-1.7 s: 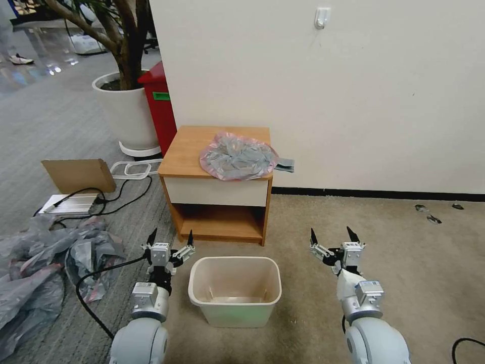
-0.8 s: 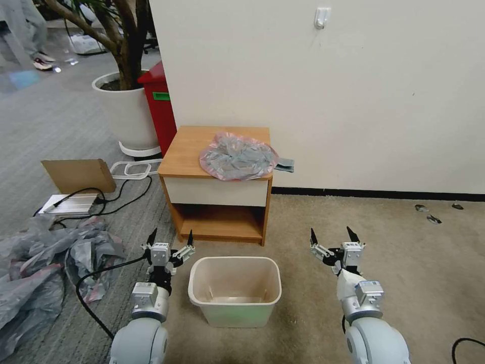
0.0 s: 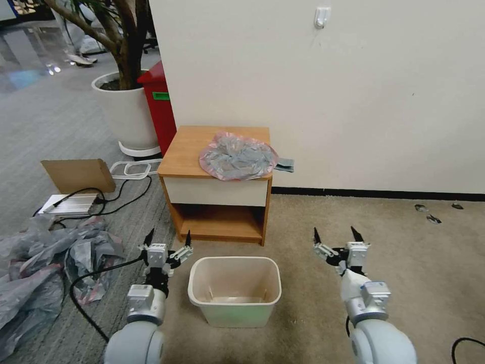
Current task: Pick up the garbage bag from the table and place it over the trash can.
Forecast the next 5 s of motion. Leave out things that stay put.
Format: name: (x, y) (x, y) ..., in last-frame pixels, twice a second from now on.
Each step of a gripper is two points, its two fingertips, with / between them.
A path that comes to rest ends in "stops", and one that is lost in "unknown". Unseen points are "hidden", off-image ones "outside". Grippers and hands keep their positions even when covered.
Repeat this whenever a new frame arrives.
gray garbage bag with pink rim: (240, 157) (240, 157) (240, 157) (240, 157) (240, 157) (240, 157) (240, 157) (240, 157) (236, 182) (227, 234) (222, 257)
robot's left gripper: (155, 229)/(190, 230) (130, 232)/(173, 233) (123, 245)/(168, 248) (110, 245)/(157, 247) (104, 247)/(152, 247) (103, 251)/(150, 251) (104, 251)/(151, 251) (105, 251)/(152, 251) (107, 248)/(154, 248) (112, 243)/(158, 243) (121, 242)/(165, 243)
robot's right gripper: (351, 228)/(316, 229) (395, 221)/(349, 217) (380, 223)/(339, 218) (333, 196)/(316, 177) (298, 187)/(293, 164) (291, 177)/(286, 154) (287, 171)/(284, 158) (287, 162)/(287, 160) (284, 166)/(284, 166) (257, 202)/(257, 202) (249, 235)/(249, 235)

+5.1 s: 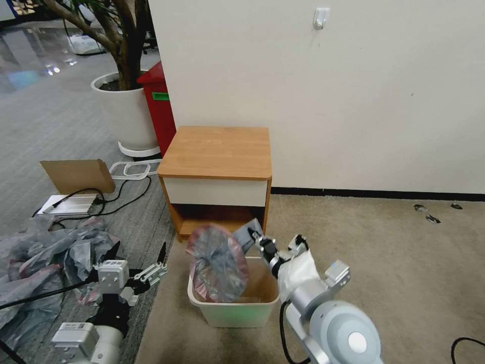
gray garbage bag with pink rim: (221, 262) (203, 241) (190, 234) (177, 231) (186, 245) (201, 263) (207, 272) (208, 273) stops
robot's left gripper: (121, 242)/(166, 243) (114, 238)/(160, 238) (95, 226)/(143, 224) (93, 219)/(141, 218) (93, 213)/(141, 212) (101, 210)/(147, 209) (111, 207)/(156, 208) (116, 206)/(161, 207) (141, 241)/(180, 242) (160, 260)/(194, 263) (171, 261)/(191, 263)
robot's right gripper: (250, 230)/(250, 230) (231, 202)/(231, 202) (210, 199)/(210, 199) (198, 195)/(198, 195) (210, 208)/(210, 208) (248, 230)/(248, 230) (263, 263)/(263, 263) (274, 280)/(267, 264) (295, 283)/(278, 254) (305, 274)/(288, 246) (312, 262)/(291, 238)

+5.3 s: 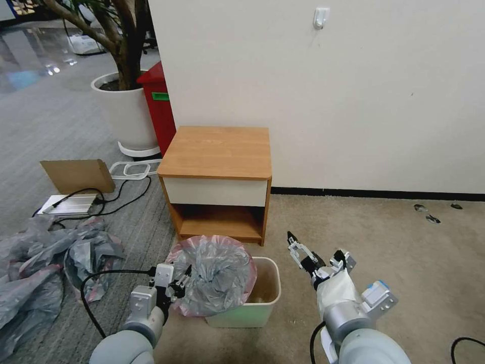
gray garbage bag with pink rim: (211, 275) (216, 276) (218, 277) (220, 277) (220, 268) (221, 256) (222, 252) (223, 252) (231, 249) (243, 242) (246, 238)
cream plastic trash can: (235, 290) (235, 290) (235, 290) (236, 290) (237, 281) (238, 267) (239, 264) (241, 264) (244, 265) (247, 262) (247, 245)
robot's left gripper: (174, 263)/(192, 265) (178, 265)/(196, 267) (184, 268)/(200, 270) (192, 273)/(200, 274) (196, 259)/(199, 259) (197, 241)/(200, 241) (197, 237)/(200, 238) (199, 240)/(202, 240) (199, 246)/(202, 246) (202, 245)/(205, 245) (200, 237)/(203, 236)
robot's right gripper: (313, 252)/(290, 233) (316, 250)/(293, 231) (318, 252)/(295, 232) (322, 253)/(298, 233) (293, 258)/(262, 255) (275, 256)/(246, 251) (268, 249)/(252, 245) (259, 243)/(259, 243) (269, 227)/(269, 227) (298, 223)/(298, 223) (303, 235)/(303, 235)

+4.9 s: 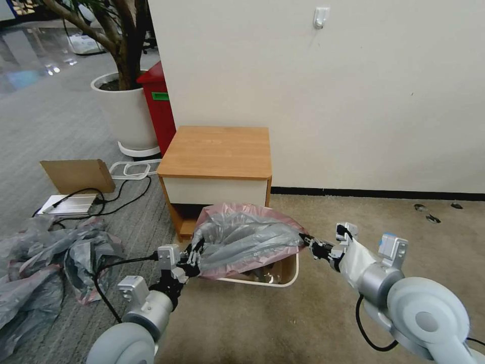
gray garbage bag with pink rim: (246, 239) (246, 237) (243, 236) (242, 235) (243, 234) (241, 231) (240, 226) (242, 224) (243, 224) stops
cream plastic trash can: (248, 246) (245, 240) (243, 240) (242, 239) (243, 236) (240, 236) (242, 233) (243, 231) stops
robot's left gripper: (201, 239)/(204, 239) (199, 233)/(202, 232) (196, 231)/(198, 230) (196, 230)/(198, 229) (198, 230)/(200, 229) (193, 232)/(195, 230) (195, 232)/(197, 230) (197, 231)/(199, 229) (198, 232)/(200, 230) stops
robot's right gripper: (302, 234)/(302, 234) (302, 238)/(302, 238) (300, 241)/(300, 241) (296, 246)/(296, 246) (294, 240)/(294, 240) (311, 240)/(297, 235) (316, 232)/(307, 209) (305, 228)/(298, 207) (301, 219)/(298, 211) (298, 215)/(298, 214) (302, 219)/(302, 219)

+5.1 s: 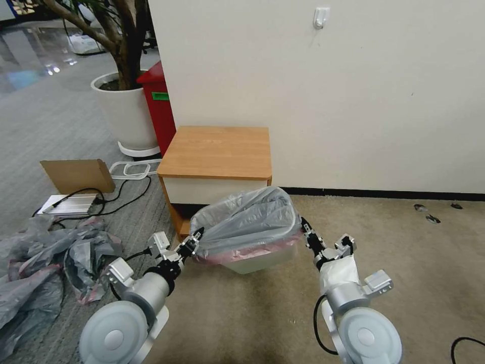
gray garbage bag with pink rim: (246, 225) (248, 222) (239, 218) (239, 215) (240, 215) (241, 215) (243, 215) (244, 215) (246, 215) (238, 216) (227, 221)
cream plastic trash can: (247, 231) (248, 226) (244, 225) (246, 224) (248, 224) (249, 222) (249, 221) (249, 220) (249, 220) (241, 220) (229, 223)
robot's left gripper: (201, 230)/(203, 228) (201, 229)/(203, 227) (196, 232)/(198, 230) (200, 236)/(201, 233) (203, 237)/(204, 234) (206, 237)/(207, 235) (207, 238)/(208, 235) (207, 236)/(208, 234) (208, 236)/(209, 233) (203, 233)/(204, 231) (187, 226)/(189, 224)
robot's right gripper: (303, 219)/(303, 219) (303, 224)/(303, 224) (313, 222)/(311, 212) (298, 224)/(298, 200) (296, 218)/(291, 195) (292, 208)/(287, 189) (291, 201)/(289, 195) (294, 202)/(294, 201) (298, 206)/(298, 206) (304, 211)/(300, 209) (316, 192)/(300, 186)

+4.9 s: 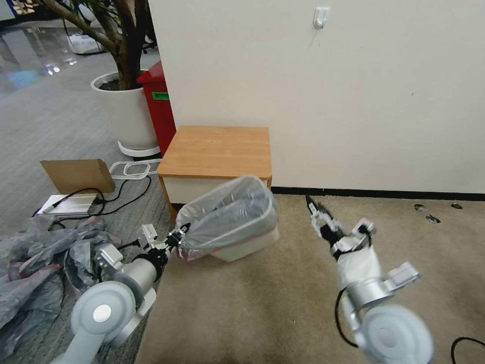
gray garbage bag with pink rim: (227, 218) (226, 235) (231, 245) (239, 246) (244, 246) (246, 245) (251, 246) (255, 248) (255, 251) (250, 254) (246, 257)
cream plastic trash can: (230, 220) (227, 236) (231, 245) (239, 246) (244, 246) (246, 246) (251, 247) (255, 249) (255, 252) (250, 256) (246, 259)
robot's left gripper: (188, 226)/(190, 224) (187, 232)/(190, 231) (196, 229)/(199, 229) (201, 227)/(204, 227) (206, 223)/(209, 224) (210, 221)/(213, 222) (214, 218)/(217, 219) (219, 219)/(223, 220) (216, 223)/(219, 224) (212, 232)/(215, 232) (210, 247)/(213, 246)
robot's right gripper: (320, 202)/(308, 194) (237, 207)/(219, 226) (214, 239)/(212, 242) (219, 236)/(219, 237) (222, 240)/(222, 240) (223, 236)/(223, 236) (225, 234)/(225, 234) (229, 234)/(229, 234) (227, 237)/(227, 238) (228, 240)/(227, 240) (237, 242)/(237, 242)

